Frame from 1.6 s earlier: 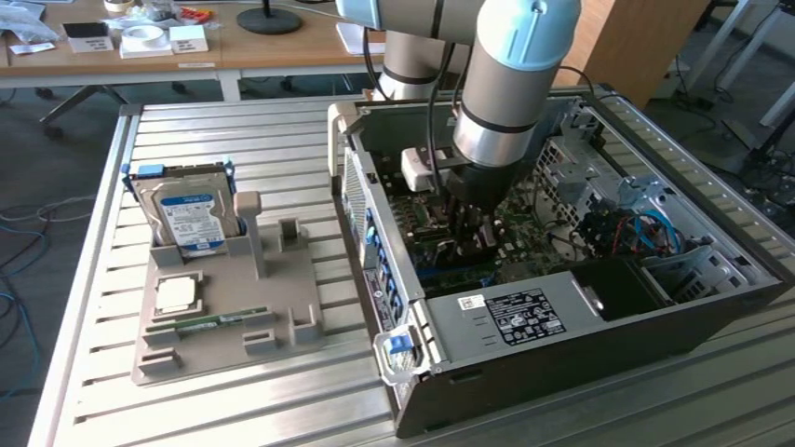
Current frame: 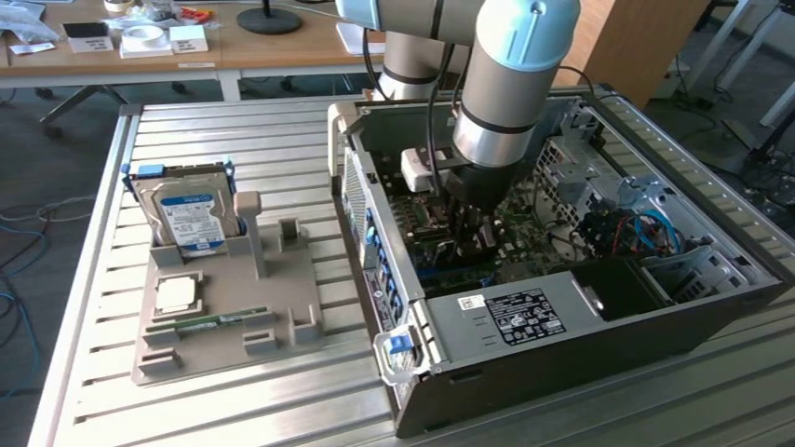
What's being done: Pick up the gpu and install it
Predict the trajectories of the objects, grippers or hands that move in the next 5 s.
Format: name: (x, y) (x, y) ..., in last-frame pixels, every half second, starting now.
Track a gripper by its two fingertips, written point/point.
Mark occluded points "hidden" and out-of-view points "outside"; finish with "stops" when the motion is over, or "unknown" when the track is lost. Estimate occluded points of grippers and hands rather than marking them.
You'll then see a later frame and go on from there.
gripper: (451, 250)/(455, 260) (451, 250)/(455, 260) (451, 250)/(455, 260) (450, 248)/(456, 262) (449, 246)/(457, 264) (450, 243)/(458, 261) (452, 235)/(461, 253) (455, 227)/(464, 245) (458, 219)/(467, 237) (461, 211)/(470, 229) (463, 205)/(472, 223)

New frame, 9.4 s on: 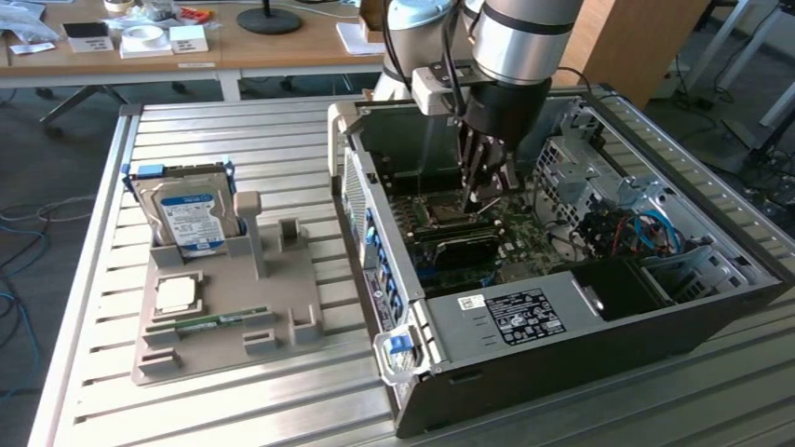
gripper: (468, 209)/(468, 209) (465, 215)/(465, 215) (462, 222)/(463, 223) (462, 222)/(463, 223) (462, 226)/(462, 226) (461, 228)/(461, 228) (460, 230)/(460, 230) stops

